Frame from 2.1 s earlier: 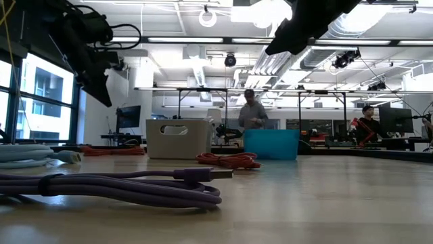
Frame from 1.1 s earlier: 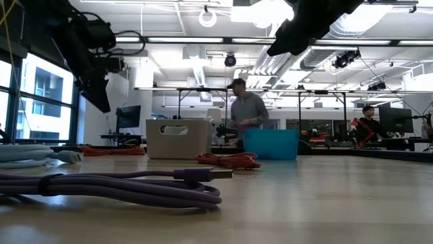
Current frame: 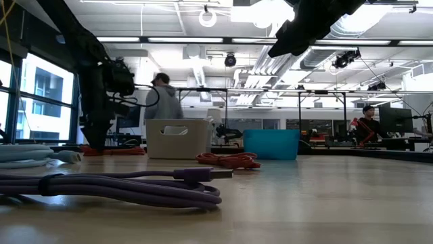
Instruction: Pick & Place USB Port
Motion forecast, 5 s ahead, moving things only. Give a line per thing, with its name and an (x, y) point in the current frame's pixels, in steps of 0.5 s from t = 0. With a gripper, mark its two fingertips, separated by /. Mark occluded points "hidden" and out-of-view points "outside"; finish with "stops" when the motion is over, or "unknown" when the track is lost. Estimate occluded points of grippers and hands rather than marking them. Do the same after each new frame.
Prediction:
red coiled USB cable: (112, 150) (114, 150) (111, 131) (113, 91) (122, 48) (131, 38) (151, 29) (178, 22) (198, 19) (204, 24) (211, 28)
robot's left gripper: (98, 152)/(101, 153) (97, 156)/(97, 156) (90, 141)/(90, 141) (102, 95)/(102, 95) (113, 58)/(113, 57) (127, 57)/(126, 57) (147, 40)/(146, 40) (180, 42)/(180, 42) (200, 34)/(199, 34) (207, 41)/(206, 40) (211, 48)/(210, 48)
robot's right gripper: (275, 52)/(272, 56) (275, 52)/(272, 56) (275, 52)/(272, 56) (269, 52)/(267, 55) (253, 31)/(250, 35) (231, 38)/(229, 46) (220, 22)/(219, 32) (220, 17)/(217, 27) (219, 17)/(217, 25) (216, 11)/(214, 19) (209, 15)/(208, 19)

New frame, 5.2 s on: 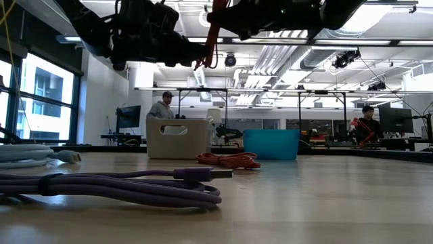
red coiled USB cable: (214, 30) (223, 30) (247, 42) (262, 72) (266, 97) (266, 111) (265, 119) (259, 126) (252, 131) stops
robot's left gripper: (211, 49)/(210, 48) (212, 49)/(209, 47) (199, 23)/(194, 21) (173, 19)/(168, 18) (162, 16)/(157, 15) (161, 21)/(156, 21) (161, 22)/(156, 22) (160, 26)/(154, 25) (164, 42)/(158, 42) (175, 82)/(167, 86) (178, 95)/(170, 99)
robot's right gripper: (209, 18)/(209, 19) (214, 17)/(214, 17) (245, 30)/(245, 31) (254, 67)/(255, 68) (258, 96)/(259, 97) (257, 97)/(263, 102) (261, 101)/(267, 105) (251, 88)/(256, 93) (244, 65)/(245, 72) (253, 23)/(248, 33) (259, 26)/(252, 37)

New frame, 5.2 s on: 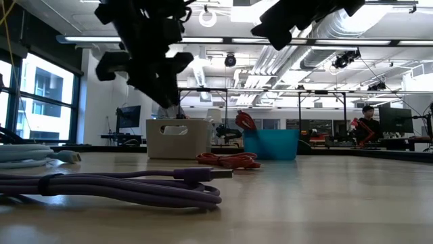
red coiled USB cable: (229, 161) (229, 161) (229, 161) (229, 161) (229, 161) (229, 161) (230, 160) (231, 159) (219, 134) (225, 50) (229, 5)
robot's left gripper: (177, 104)/(168, 107) (193, 107)/(184, 110) (217, 111)/(199, 118) (220, 130)/(195, 140) (225, 133)/(201, 144) (225, 134)/(202, 145) (228, 153)/(203, 164) (217, 161)/(215, 162) (207, 134)/(207, 134) (215, 56)/(215, 56) outside
robot's right gripper: (261, 21)/(254, 32) outside/(272, 8) outside outside outside outside outside outside/(311, 9) outside outside outside

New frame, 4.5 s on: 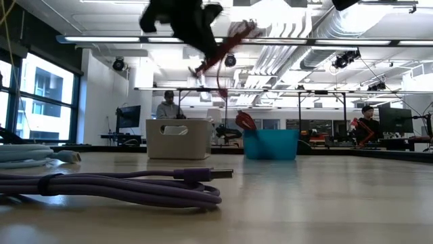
red coiled USB cable: (225, 50) (229, 5) (231, 1) (233, 0) (234, 1) (237, 3) (241, 9) (254, 23) (264, 52) (270, 80) (273, 99)
robot's left gripper: (215, 56)/(215, 56) outside outside outside outside outside outside (204, 11)/(200, 11) (190, 17)/(185, 18) (184, 22)/(179, 23) (183, 22)/(178, 23)
robot's right gripper: outside outside outside outside outside outside outside outside (259, 40)/(260, 41) (262, 76)/(264, 77) (260, 91)/(261, 92)

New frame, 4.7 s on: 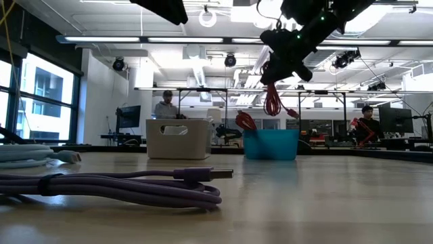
red coiled USB cable: (272, 89) (274, 106) (275, 122) (277, 139) stops
robot's left gripper: (184, 22)/(179, 23) (182, 24)/(177, 25) (178, 38)/(172, 39) (178, 37)/(173, 38) (174, 41)/(168, 42) (140, 46)/(134, 46) (90, 64)/(85, 63) (69, 90)/(63, 88) (69, 92)/(63, 91) (68, 101)/(57, 100) (49, 107)/(37, 104)
robot's right gripper: (262, 81)/(263, 82) (259, 97)/(261, 98) (262, 103)/(263, 104) (254, 117)/(261, 120) (244, 82)/(251, 89) (255, 23)/(253, 37) (262, 28)/(258, 40) (272, 15)/(263, 30) (286, 8)/(273, 23) (294, 6)/(279, 21) (295, 6)/(280, 21)

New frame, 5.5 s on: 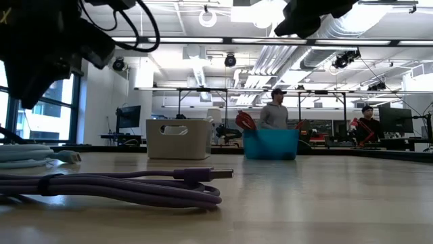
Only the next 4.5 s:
light blue coiled USB cable: (31, 156) (31, 156) (37, 151) (44, 145) (71, 117) (136, 44) (175, 42) (181, 77) (178, 103) (185, 122)
robot's left gripper: (29, 109)/(19, 99) (14, 128)/(3, 126) (16, 150)/(0, 151) outside (52, 125)/(50, 125) (142, 41)/(141, 41) (175, 47)/(175, 47) (180, 77)/(179, 77) (178, 104)/(177, 104) (182, 112)/(179, 110)
robot's right gripper: (293, 22)/(279, 34) (293, 21)/(278, 33) (299, 14)/(281, 28) (303, 9)/(284, 23) (296, 12)/(280, 24) (298, 2)/(281, 16) outside outside outside outside

